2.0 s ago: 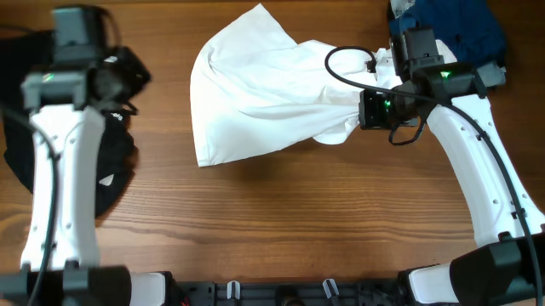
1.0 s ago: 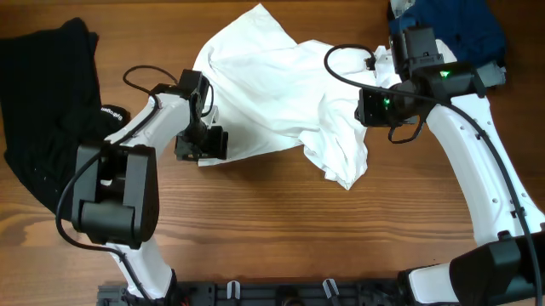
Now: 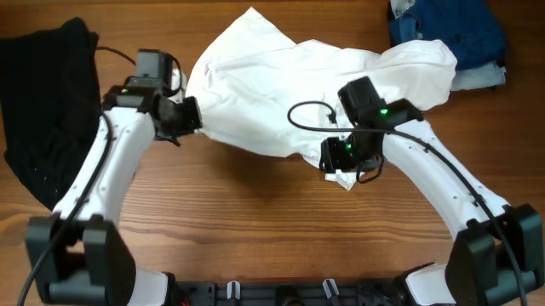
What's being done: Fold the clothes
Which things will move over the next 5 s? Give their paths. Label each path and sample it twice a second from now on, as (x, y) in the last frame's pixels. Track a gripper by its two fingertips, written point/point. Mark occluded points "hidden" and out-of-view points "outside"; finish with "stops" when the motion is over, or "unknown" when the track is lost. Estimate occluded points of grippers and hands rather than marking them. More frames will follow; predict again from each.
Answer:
white t-shirt: (310, 94) (312, 94) (319, 108) (313, 118) (317, 119) (317, 119) (317, 118) (305, 98) (267, 96) (268, 69) (279, 37)
robot's left gripper: (191, 123)/(191, 123) (170, 88)/(170, 88) (156, 92)/(156, 92) (158, 104)/(158, 104) (167, 110)/(167, 110) (166, 109)/(166, 109) (165, 109)/(166, 109) (132, 66)/(132, 66) (80, 41)/(80, 41) (97, 17)/(97, 17) outside
robot's right gripper: (320, 168)/(342, 167) (323, 173)/(345, 178) (362, 181)/(362, 181) (345, 135)/(345, 135) (331, 103)/(355, 105) (323, 145)/(342, 145) (334, 138)/(334, 138) (392, 88)/(393, 88) (469, 70)/(469, 70) (461, 25)/(461, 25) outside

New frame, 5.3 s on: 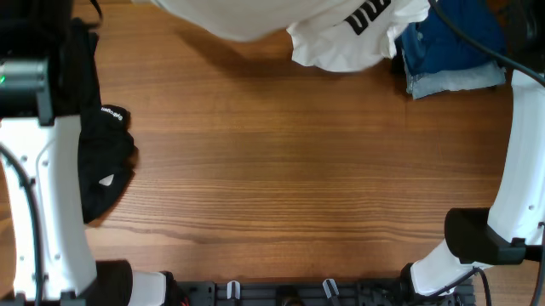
white t-shirt: (285, 17) (261, 51) (268, 86) (267, 85) (262, 59) (268, 35) (269, 30) (265, 68) (278, 119) (279, 141) (278, 138)
robot's left gripper: outside (114, 19)/(114, 18) (89, 41)/(90, 41) (36, 78)/(36, 78) outside outside outside (118, 64)/(118, 64) (134, 152)/(135, 152) (143, 190)/(143, 190) (151, 157)/(151, 157)
robot's right gripper: outside outside (438, 35)/(438, 35) outside outside outside outside (398, 38)/(398, 38) (404, 167)/(404, 167) (392, 208)/(392, 209) (373, 169)/(373, 169)

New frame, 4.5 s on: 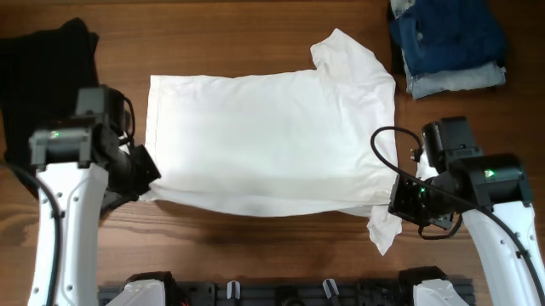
white t-shirt: (279, 141) (278, 138) (278, 133) (278, 131) (278, 131) (278, 131) (278, 131) (278, 131) (268, 130) (260, 130) (260, 130)
robot's left gripper: (143, 190)/(143, 190) (151, 157)/(151, 157) (160, 148)/(160, 148) (158, 142)/(158, 142) (143, 147)/(169, 130) (154, 139)/(172, 129) (158, 143)/(174, 134) stops
robot's right gripper: (392, 208)/(392, 209) (373, 169)/(373, 169) (364, 145)/(364, 145) (382, 136)/(382, 136) (364, 132)/(401, 145) (389, 125)/(409, 138) (379, 140)/(396, 154) (382, 146)/(386, 149) (380, 114)/(380, 114) (293, 149)/(314, 151) (362, 119)/(381, 126)

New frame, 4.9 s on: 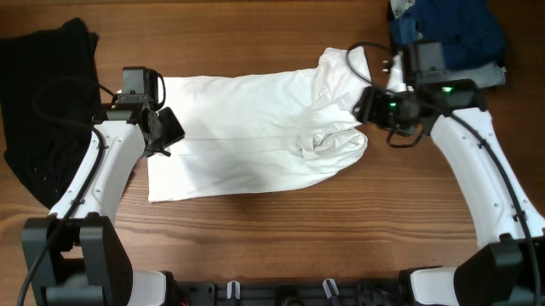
robot's right gripper: (353, 111)/(377, 119) (352, 138)/(366, 145) (389, 155)/(389, 155) (337, 149)/(338, 149) (291, 138)/(317, 136) (350, 87)/(379, 97) (368, 100)/(378, 105) (364, 64)/(365, 64) (338, 70)/(361, 79) (360, 110)/(378, 121) (366, 105)/(366, 106)

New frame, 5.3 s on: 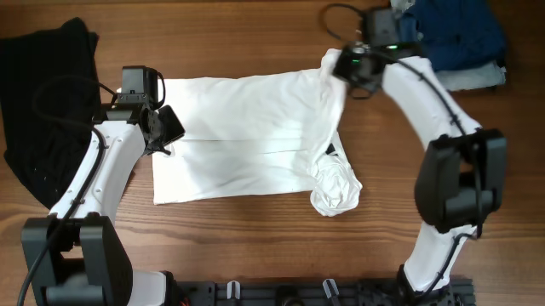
white t-shirt: (257, 136) (254, 139) (254, 139) (254, 139) (256, 138) (271, 137) (284, 139) stops
robot's left gripper: (159, 138)/(173, 130) (159, 138)/(173, 130) (159, 138)/(173, 130) (159, 138)/(173, 130) (159, 138)/(173, 130) (159, 138)/(173, 130) (159, 138)/(173, 130) (156, 102)/(182, 94) (171, 76)/(199, 72) (163, 79)/(190, 80) (177, 82)/(177, 82)
robot's right gripper: (333, 71)/(333, 71) (257, 101)/(288, 100) (309, 108)/(332, 108) (302, 126)/(318, 126) (326, 123)/(326, 123) (396, 109)/(396, 110) (426, 118)/(437, 123) (354, 60)/(391, 62) (309, 81)/(341, 79) (306, 85)/(338, 82) (314, 84)/(331, 83)

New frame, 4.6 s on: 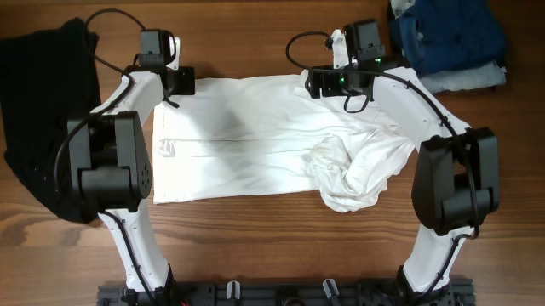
white t-shirt: (284, 139) (284, 139) (284, 139) (284, 139) (284, 139) (286, 139) (287, 140) (287, 140) (286, 140) (284, 141) (284, 151)
robot's left gripper: (163, 80)/(189, 80) (177, 82)/(177, 82) (176, 81)/(176, 81) (174, 81)/(174, 81) (174, 81)/(174, 81) (159, 56)/(159, 56) (154, 74)/(184, 72) (169, 85)/(182, 84) (173, 83)/(173, 83) (145, 77)/(145, 77) (151, 115)/(157, 114)
robot's right gripper: (306, 85)/(338, 82) (313, 86)/(330, 84) (334, 81)/(335, 81) (314, 82)/(342, 77) (319, 84)/(320, 84) (379, 66)/(379, 66) (378, 69)/(379, 69) (378, 68)/(379, 68) (378, 68)/(379, 68) (397, 104)/(398, 104) (388, 132)/(400, 135)

